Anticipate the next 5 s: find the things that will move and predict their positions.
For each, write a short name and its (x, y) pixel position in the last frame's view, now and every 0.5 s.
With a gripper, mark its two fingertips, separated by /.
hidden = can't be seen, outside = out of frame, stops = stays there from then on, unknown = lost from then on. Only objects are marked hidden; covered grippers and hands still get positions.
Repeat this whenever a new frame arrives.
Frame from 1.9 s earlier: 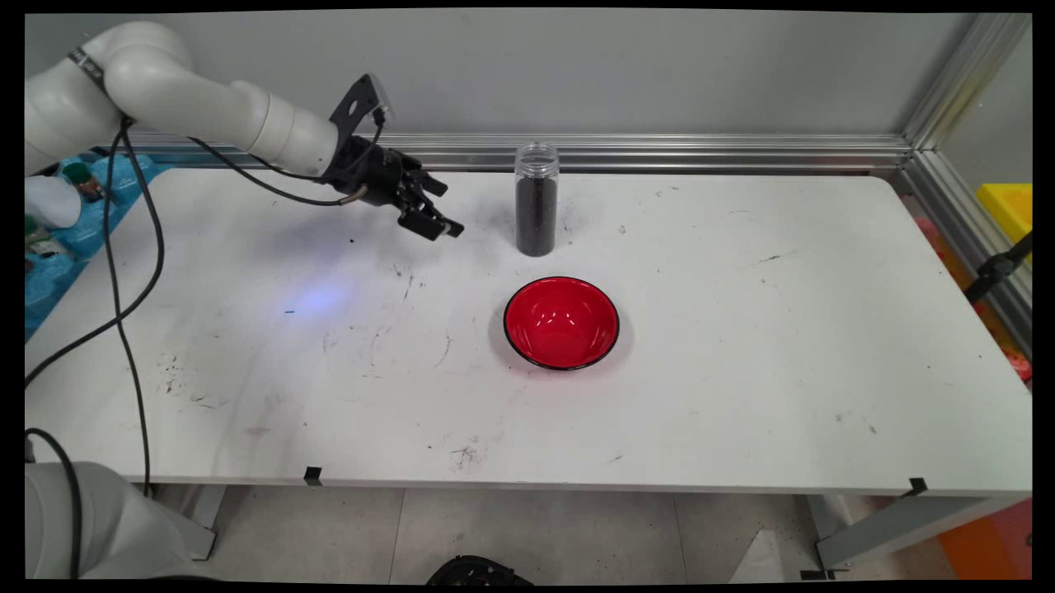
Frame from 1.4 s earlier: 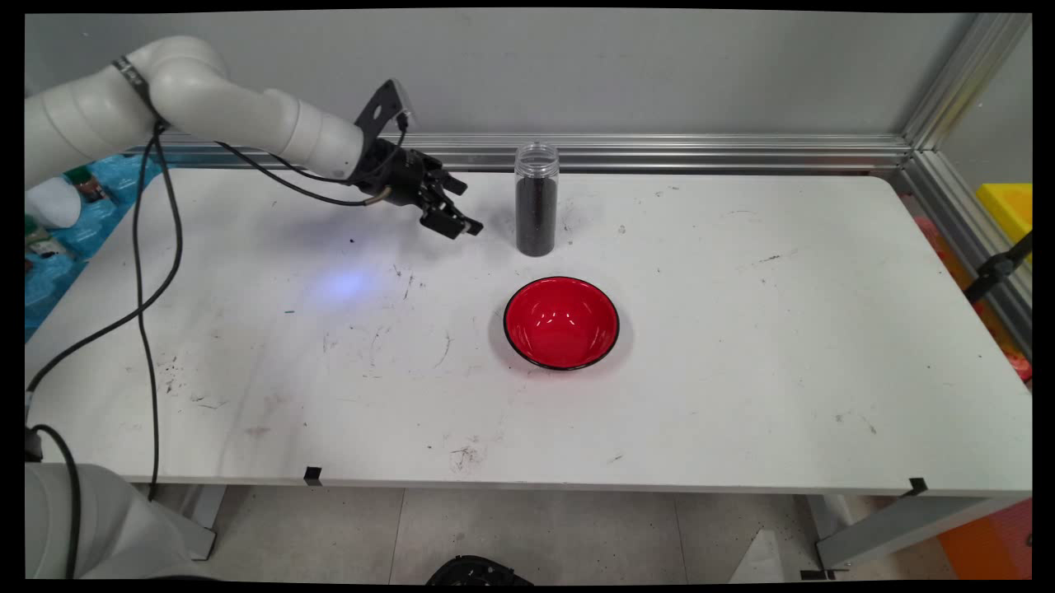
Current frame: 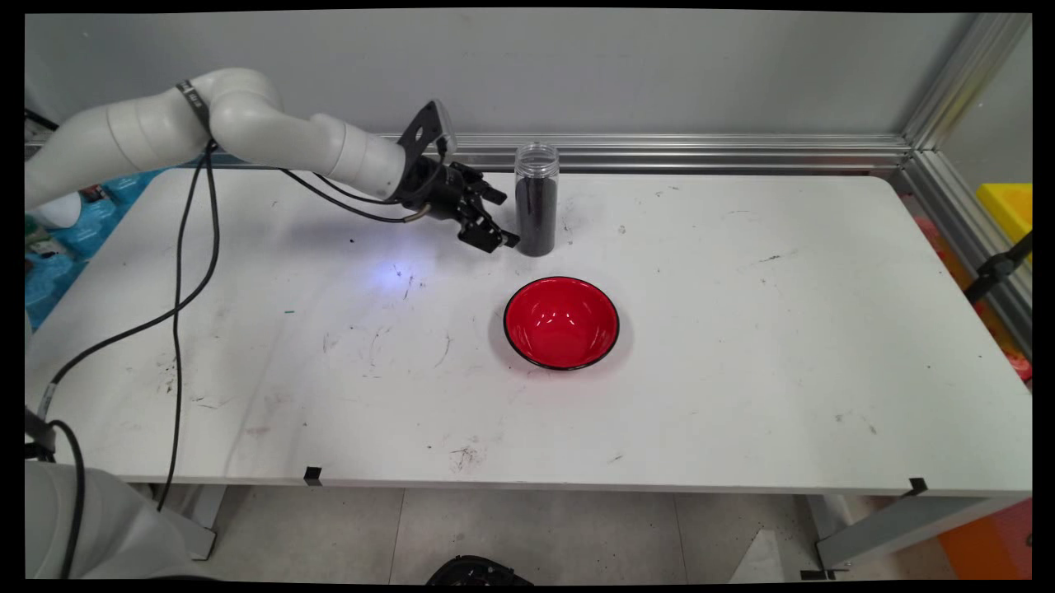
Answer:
clear jar with dark grains: (536, 199) (536, 199) (536, 199) (536, 199) (537, 199) (537, 183) (539, 165) (542, 159) (549, 161) (554, 172) (557, 185)
black robot gripper: (516, 241)/(504, 199) (526, 242)/(515, 201) (537, 243)/(525, 202) (542, 243)/(531, 204) (545, 242)/(535, 205) (546, 228)/(536, 191) (546, 213)/(536, 174) (547, 208)/(537, 166) (551, 209)/(544, 162) (553, 213)/(552, 163) (558, 215)/(562, 167)

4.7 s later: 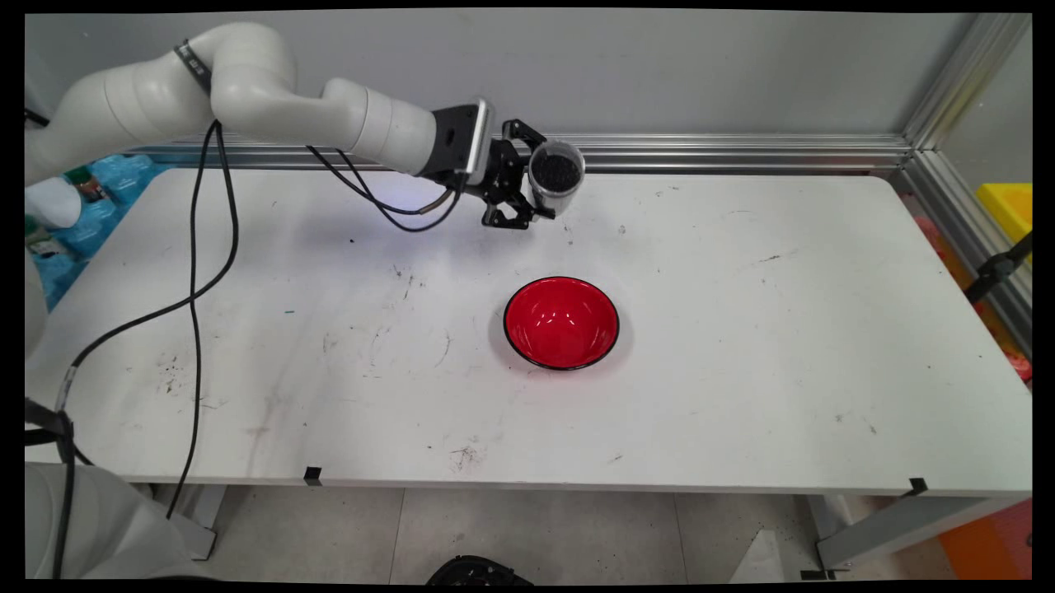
clear jar with dark grains: (556, 176) (558, 190) (561, 203) (564, 216) (568, 215) (572, 215) (573, 221) (574, 227) (575, 233) (578, 238) (580, 240)
black robot gripper: (554, 214)/(556, 163) (559, 216)/(565, 169) (565, 217)/(575, 174) (571, 218)/(584, 179) (574, 210)/(586, 174) (577, 203)/(589, 171) (579, 203)/(590, 175) (580, 204)/(592, 179) (584, 208)/(596, 185) (590, 212)/(601, 192) (593, 214)/(605, 196)

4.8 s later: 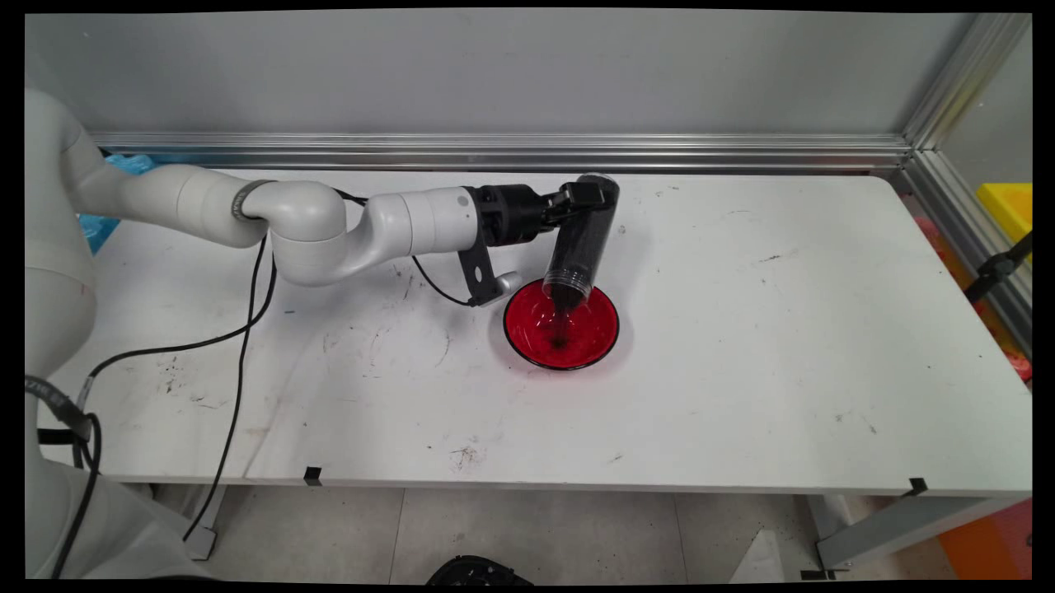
clear jar with dark grains: (580, 241) (580, 240) (579, 239) (579, 238) (579, 237) (581, 233) (585, 227) (587, 227) (581, 222) (574, 216) (570, 181)
black robot gripper: (593, 214)/(605, 196) (593, 214)/(605, 197) (593, 214)/(605, 197) (592, 213)/(604, 197) (592, 212)/(603, 196) (592, 209)/(603, 190) (592, 203)/(602, 180) (593, 210)/(605, 184) (583, 218)/(596, 184) (573, 225)/(586, 183) (568, 210)/(574, 164)

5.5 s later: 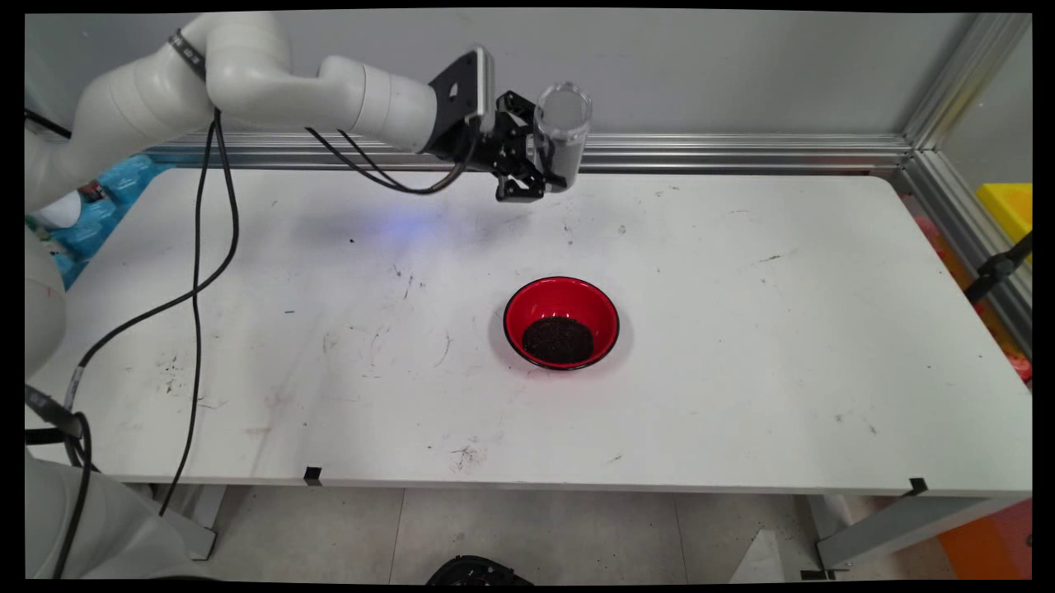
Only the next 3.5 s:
clear jar with dark grains: (562, 138) (558, 138) (555, 137) (553, 146) (554, 174) (550, 190) (548, 198) (546, 203)
black robot gripper: (562, 184)/(556, 138) (563, 185)/(556, 143) (565, 186)/(556, 147) (566, 194)/(556, 158) (567, 219)/(557, 183) (565, 235)/(555, 198) (563, 242)/(553, 206) (561, 248)/(551, 210)

